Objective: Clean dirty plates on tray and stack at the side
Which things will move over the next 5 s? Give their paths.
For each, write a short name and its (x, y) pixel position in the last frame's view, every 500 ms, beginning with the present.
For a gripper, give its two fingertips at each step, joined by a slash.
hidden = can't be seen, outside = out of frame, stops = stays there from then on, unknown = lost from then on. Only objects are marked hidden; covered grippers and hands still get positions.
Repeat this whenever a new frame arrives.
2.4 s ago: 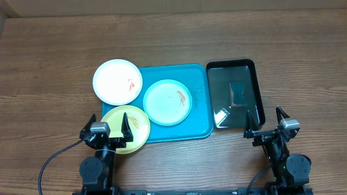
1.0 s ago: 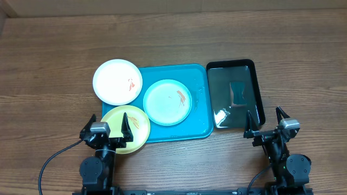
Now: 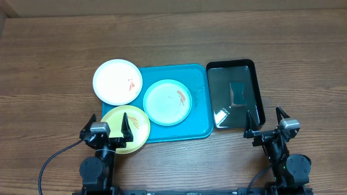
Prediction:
left gripper: (94, 114)/(125, 113) (94, 114)/(125, 113) (94, 114)/(125, 113) (94, 114)/(125, 113) (94, 114)/(125, 113) (94, 114)/(125, 112) (96, 115)/(126, 113) (104, 108)/(127, 112) (116, 84)/(124, 104) (123, 81)/(122, 103) (135, 95)/(147, 99)

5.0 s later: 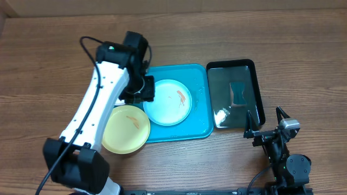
left gripper: (136, 96)/(149, 99) (137, 96)/(151, 98) (138, 96)/(151, 97) (138, 94)/(151, 95) (139, 93)/(151, 94) (139, 94)/(151, 95) (139, 98)/(151, 100) (137, 99)/(148, 101) (138, 101)/(149, 103) (139, 102)/(149, 103) (142, 101)/(149, 102)
right gripper: (249, 111)/(278, 107) (249, 111)/(278, 107) (249, 111)/(278, 107) (249, 111)/(278, 107) (249, 111)/(278, 107) (249, 111)/(278, 107) (247, 111)/(278, 104) (257, 105)/(288, 102) (247, 103)/(246, 87) (244, 99)/(244, 83) (241, 100)/(241, 85)

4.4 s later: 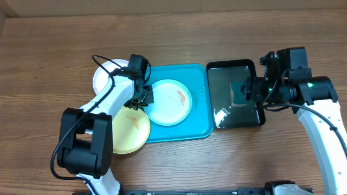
light blue plate: (168, 102) (168, 101) (168, 100) (169, 99) (169, 99) (169, 99) (169, 99) (169, 99) (173, 99) stops
left gripper: (139, 102)/(149, 103) (141, 101)/(149, 102) (144, 101)/(149, 102) (145, 101)/(149, 102) (145, 101)/(149, 102) (145, 101)/(149, 102) (145, 101)/(149, 102) (145, 101)/(149, 102) (148, 100)/(152, 101) stops
right gripper: (245, 99)/(245, 83) (242, 100)/(242, 84) (239, 101)/(239, 86) (237, 101)/(237, 86) (237, 101)/(237, 87) (237, 101)/(238, 91) (239, 99)/(240, 91) (241, 93)/(241, 85) (240, 97)/(241, 89) (239, 98)/(240, 90) (236, 98)/(237, 90)

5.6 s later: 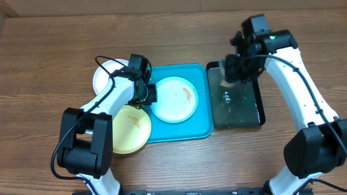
green sponge: (228, 74) (179, 93) (183, 92) (187, 92) (191, 91) (190, 92) (189, 93) (189, 94) (180, 98) (177, 93) (185, 94)
right gripper: (229, 79)/(229, 69) (179, 97)/(178, 89) (183, 97)/(182, 88) (187, 96)/(186, 88) (191, 95)/(190, 87) (191, 96)/(190, 88) (190, 98)/(189, 89) (189, 99)/(188, 90) (180, 103)/(179, 95) (179, 98)/(177, 90) (186, 98)/(185, 90)

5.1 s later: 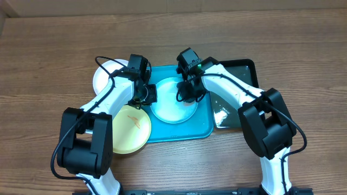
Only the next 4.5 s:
green sponge: (188, 94) (185, 95) (166, 97) (169, 102) (177, 101) (187, 93) (195, 84) (189, 81) (178, 94) (176, 104)
right gripper: (188, 99)/(187, 90) (185, 99)/(184, 91) (170, 101)/(168, 94) (172, 106)/(170, 98) (179, 105)/(177, 97) (188, 98)/(186, 90) (195, 88)/(194, 80) (190, 86)/(188, 78) (179, 99)/(178, 90) (178, 108)/(176, 100)

